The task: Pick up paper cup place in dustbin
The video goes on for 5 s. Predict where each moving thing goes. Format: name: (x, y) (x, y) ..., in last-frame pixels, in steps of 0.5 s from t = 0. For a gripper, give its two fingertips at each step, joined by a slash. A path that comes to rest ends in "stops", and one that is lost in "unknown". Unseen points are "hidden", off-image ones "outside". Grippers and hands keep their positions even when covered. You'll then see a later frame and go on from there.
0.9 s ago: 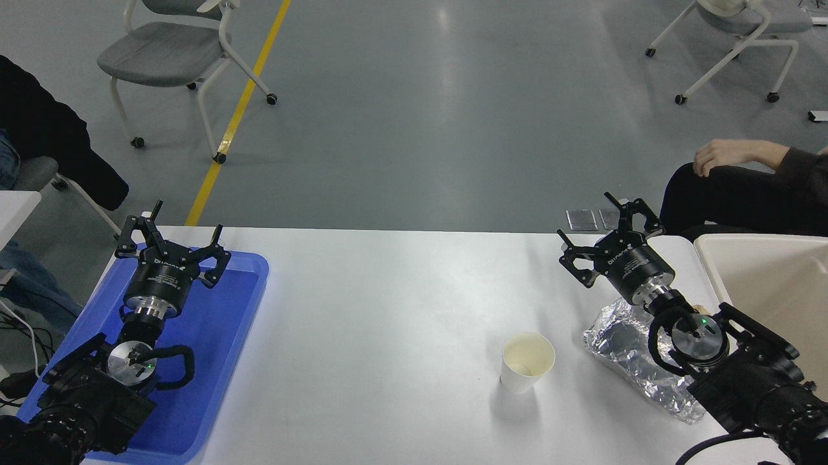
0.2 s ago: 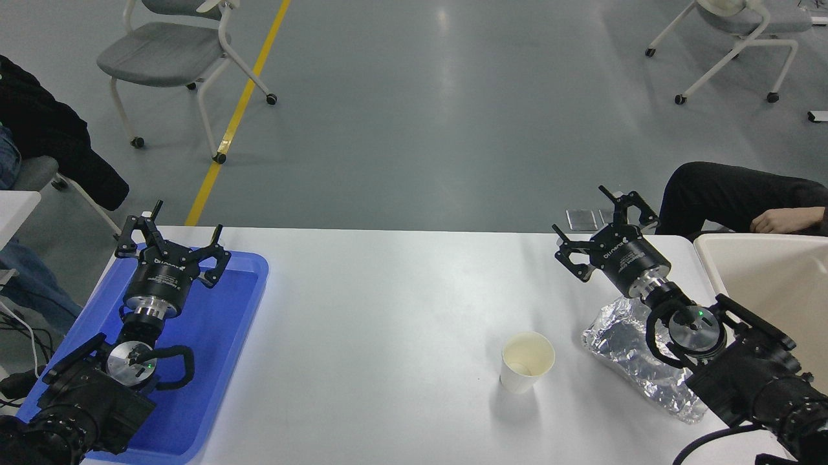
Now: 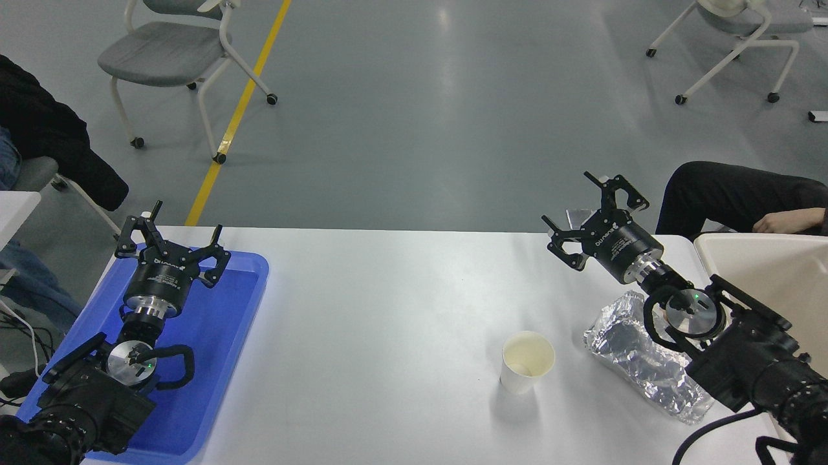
robot's right gripper: (581, 175)/(544, 216) (569, 134)/(558, 187) (557, 162)/(594, 195) (576, 231)/(635, 230) (596, 255)/(667, 247) (601, 253)/(677, 249) (544, 277)/(608, 275) (519, 303)/(572, 302) (523, 344)/(571, 344) (550, 362)/(550, 362) (553, 351)/(553, 351)

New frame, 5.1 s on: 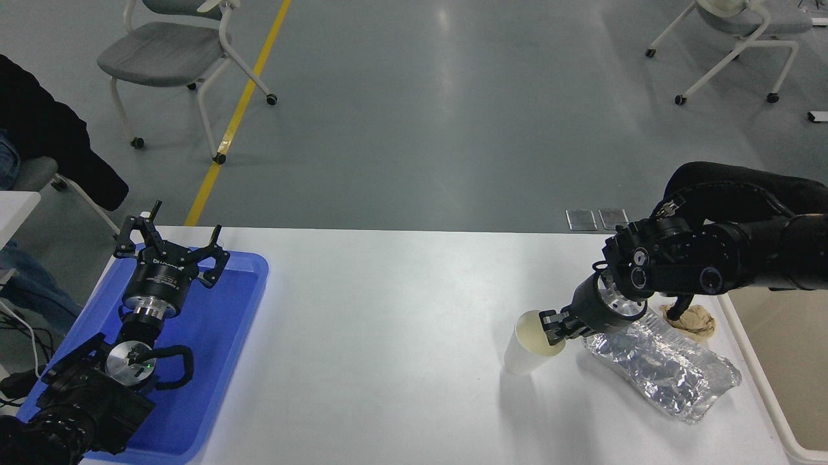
white paper cup: (533, 342) (554, 278) (611, 239) (742, 217) (827, 253) hidden (812, 318) hidden hidden hidden hidden
robot's right gripper: (555, 341)/(555, 341) (578, 266)/(578, 266) (618, 232)/(618, 232) (785, 210)/(785, 210) outside outside outside (810, 319)/outside (769, 294)/outside (694, 269)/(754, 274) (634, 281)/(699, 277)

